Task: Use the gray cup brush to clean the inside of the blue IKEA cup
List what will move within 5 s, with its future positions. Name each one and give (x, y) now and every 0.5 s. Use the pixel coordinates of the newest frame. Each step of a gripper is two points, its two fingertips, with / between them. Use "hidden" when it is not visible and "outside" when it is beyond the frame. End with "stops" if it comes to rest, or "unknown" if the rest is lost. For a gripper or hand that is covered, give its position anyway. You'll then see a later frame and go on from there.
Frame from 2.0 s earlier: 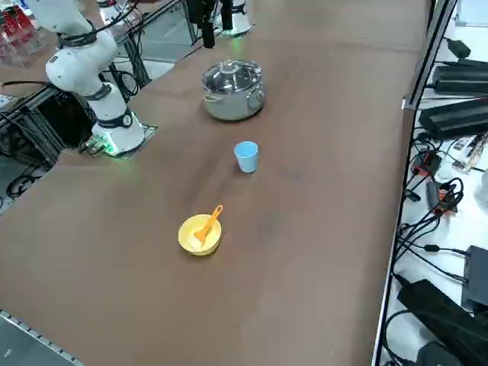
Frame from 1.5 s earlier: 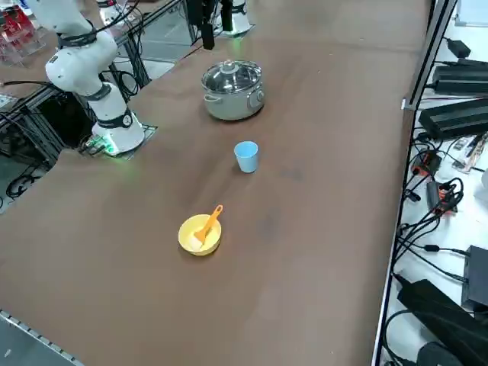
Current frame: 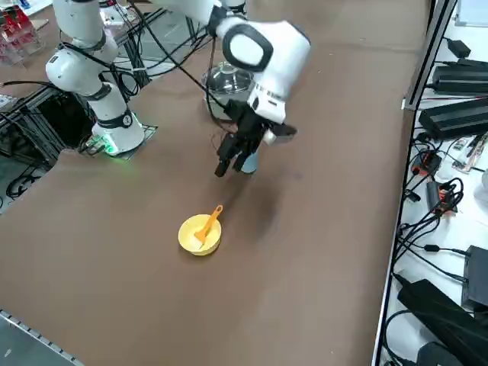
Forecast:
orange brush with white bristles: (205, 230) (205, 230) (205, 230) (205, 230) (205, 230) (205, 230) (205, 230) (205, 230) (206, 230) (210, 219) (215, 205)
gripper: (218, 174)/(236, 170) (216, 194)/(230, 194) (218, 202)/(229, 204) (214, 207)/(224, 209) (211, 211)/(220, 214) (214, 213)/(222, 215) (213, 215)/(221, 216) (212, 215)/(219, 217) (213, 216)/(216, 217) (214, 214)/(215, 214) (221, 195)/(222, 195)

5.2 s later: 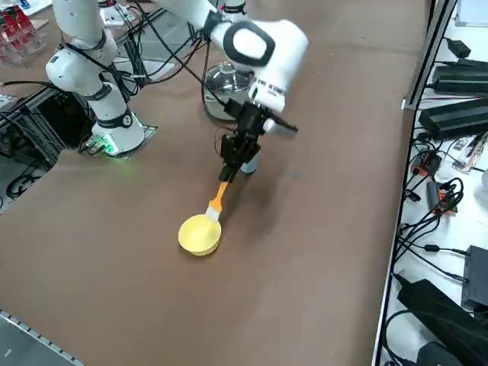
orange brush with white bristles: (218, 198) (228, 175) (239, 152) (246, 135) (243, 137) (241, 138) (240, 140) (240, 143) (241, 144) (242, 146) (248, 147)
gripper: (225, 180)/(226, 180) (242, 138)/(243, 137) (246, 119)/(247, 119) (247, 121)/(248, 121) (245, 120)/(246, 119) (241, 125)/(242, 124) (240, 131)/(241, 130) (241, 135)/(242, 134) (241, 139)/(241, 138) (245, 138)/(246, 137) (254, 141)/(254, 140)

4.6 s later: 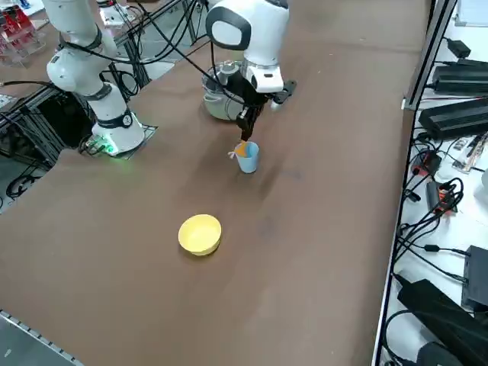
gripper: (246, 138)/(247, 138) (255, 141)/(256, 140) (258, 136)/(258, 135) (251, 135)/(251, 134) (246, 139)/(246, 139) (249, 140)/(250, 139) (256, 138)/(257, 137) (257, 136)/(258, 135) (250, 135)/(251, 135) (247, 139)/(247, 138) (250, 139)/(250, 139)

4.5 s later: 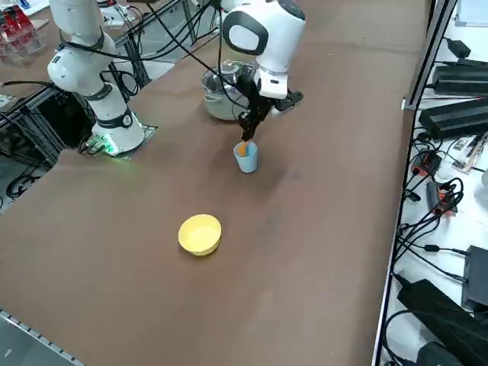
orange brush with white bristles: (243, 147) (248, 147) (254, 146) (254, 144) (250, 145) (245, 147) (249, 147) (256, 145) (244, 157) (226, 173) (211, 189)
gripper: (247, 139)/(247, 138) (250, 139)/(250, 139) (258, 138)/(259, 137) (259, 135)/(260, 134) (252, 134)/(253, 134) (248, 138)/(249, 138) (248, 142)/(249, 142) (259, 138)/(259, 137) (263, 129)/(264, 128) (238, 140)/(239, 139) (217, 179)/(218, 178)

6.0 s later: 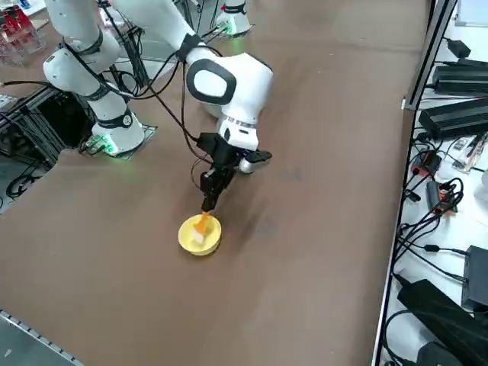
orange brush with white bristles: (202, 223) (199, 226) (197, 229) (197, 231) (199, 232) (203, 232) (207, 232) stops
gripper: (207, 209)/(208, 209) (202, 213)/(203, 213) (201, 216)/(202, 215) (202, 218)/(203, 217) (199, 220)/(208, 217) (203, 215)/(224, 209) (219, 199)/(240, 193) (236, 170)/(258, 163) (246, 132)/(265, 120) (245, 83)/(261, 67) (234, 50)/(250, 35)

